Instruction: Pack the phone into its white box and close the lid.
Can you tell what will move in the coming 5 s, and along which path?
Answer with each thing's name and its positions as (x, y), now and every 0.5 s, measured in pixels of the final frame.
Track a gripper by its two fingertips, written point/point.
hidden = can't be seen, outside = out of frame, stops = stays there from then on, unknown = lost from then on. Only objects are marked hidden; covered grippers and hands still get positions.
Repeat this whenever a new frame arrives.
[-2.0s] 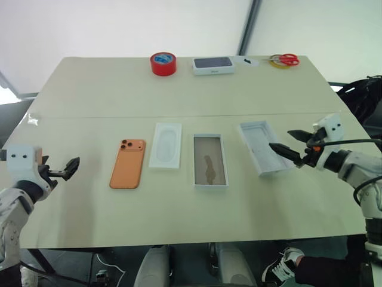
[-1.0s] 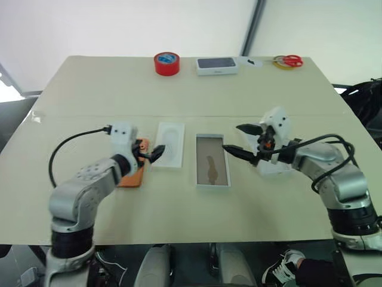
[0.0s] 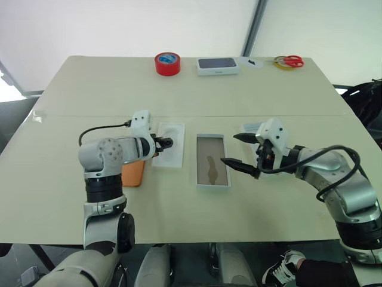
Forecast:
white insert tray: (167, 145) (167, 143) (167, 141) (147, 128) (150, 127) (184, 143) (186, 151) (187, 155) stops
white box base: (211, 161) (211, 161) (210, 161) (197, 157) (187, 156) stops
left gripper: (173, 142)/(164, 148) (168, 141)/(162, 145) (163, 141)/(160, 143) (140, 127)/(138, 129) (140, 126)/(140, 128) (174, 138)/(173, 142) (179, 138)/(177, 143) (167, 139)/(162, 141) (132, 151)/(114, 145) (133, 169)/(115, 162) (139, 163)/(122, 162)
right gripper: (220, 159)/(233, 136) (214, 171)/(225, 149) (207, 183)/(216, 161) (191, 185)/(198, 161) (187, 177)/(190, 155) (208, 159)/(214, 141) (209, 154)/(214, 141) (204, 146)/(205, 141) (181, 142)/(181, 140) (174, 147)/(175, 144) (160, 159)/(160, 156)

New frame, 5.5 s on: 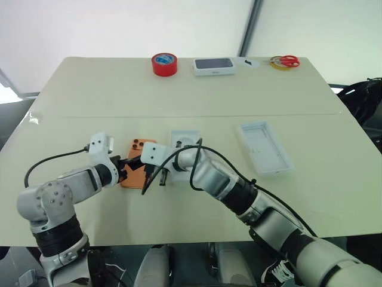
orange phone: (139, 163) (141, 162) (142, 160) (141, 161) (145, 155) (152, 141) (186, 149) (192, 152) stops
left gripper: (146, 157)/(128, 161) (147, 156)/(132, 160) (147, 158)/(136, 161) (148, 154)/(136, 160) (147, 150)/(144, 154) (150, 138)/(147, 142) (184, 145)/(183, 149) (190, 149)/(188, 152) (176, 151)/(174, 154) (158, 153)/(156, 156) (161, 157)/(160, 160)
right gripper: (145, 171)/(146, 168) (147, 171)/(148, 168) (147, 171)/(148, 168) (147, 172)/(148, 169) (159, 164)/(160, 161) (189, 145)/(189, 143) (222, 143)/(223, 142) (227, 147)/(228, 145) (222, 150)/(222, 148) (215, 153)/(215, 151) (214, 157)/(214, 155)

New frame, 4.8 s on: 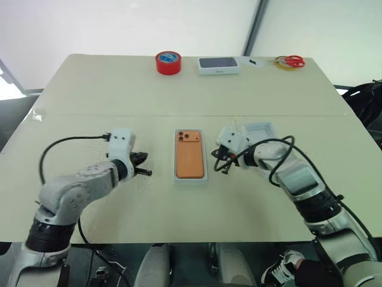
orange phone: (190, 154) (201, 158) (217, 162) (231, 166) stops
white box base: (190, 156) (202, 159) (217, 164) (231, 168) stops
white box lid with orange phone picture: (266, 148) (266, 148) (266, 148) (266, 148) (266, 148) (267, 148) (260, 148) (231, 151) (201, 155) (210, 156) (216, 158)
left gripper: (148, 154)/(146, 157) (173, 160)/(172, 162) (195, 163)/(194, 165) (215, 167)/(213, 169) (203, 161)/(202, 163) (195, 163)/(194, 164) (195, 167)/(194, 169) (188, 159)/(187, 161) (181, 151)/(180, 153) (205, 151)/(204, 153) (200, 146)/(199, 148)
right gripper: (211, 154)/(211, 152) (221, 160)/(222, 157) (235, 164)/(236, 162) (248, 168)/(249, 166) (253, 157)/(256, 151) (252, 151)/(257, 144) (241, 153)/(244, 150) (216, 153)/(218, 151) (191, 154)/(193, 152) (216, 140)/(217, 138) (236, 140)/(237, 138)

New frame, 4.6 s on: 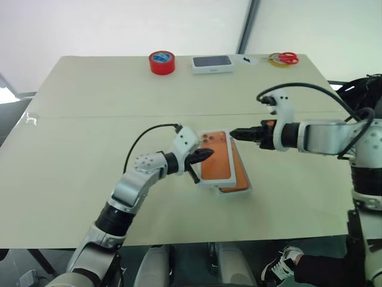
white box lid with orange phone picture: (216, 158) (216, 158) (216, 159) (225, 161) (225, 162) (221, 163) (226, 163) (231, 163) (233, 163) stops
left gripper: (214, 151)/(213, 152) (195, 144)/(194, 146) (197, 158)/(196, 161) (211, 166)/(209, 168) (209, 166)/(208, 168) (203, 165)/(201, 167) (206, 165)/(205, 167) (212, 165)/(210, 167) (213, 166)/(212, 167) stops
right gripper: (229, 134)/(230, 132) (239, 142)/(240, 140) (234, 147)/(235, 145) (238, 151)/(238, 149) (240, 154)/(241, 151) (241, 154)/(242, 152) (242, 155)/(243, 152) (247, 156)/(247, 154) (249, 157)/(249, 155) (250, 160)/(251, 157) (252, 162)/(252, 160)

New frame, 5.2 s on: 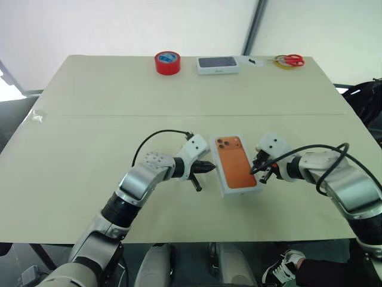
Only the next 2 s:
left gripper: (216, 166)/(215, 167) (211, 152)/(210, 153) (210, 151)/(209, 152) (156, 135)/(155, 137) (108, 141)/(107, 143)
right gripper: (252, 163)/(253, 161) (259, 162)/(260, 160) (251, 174)/(252, 172) (264, 135)/(265, 133) (264, 130)/(266, 128)

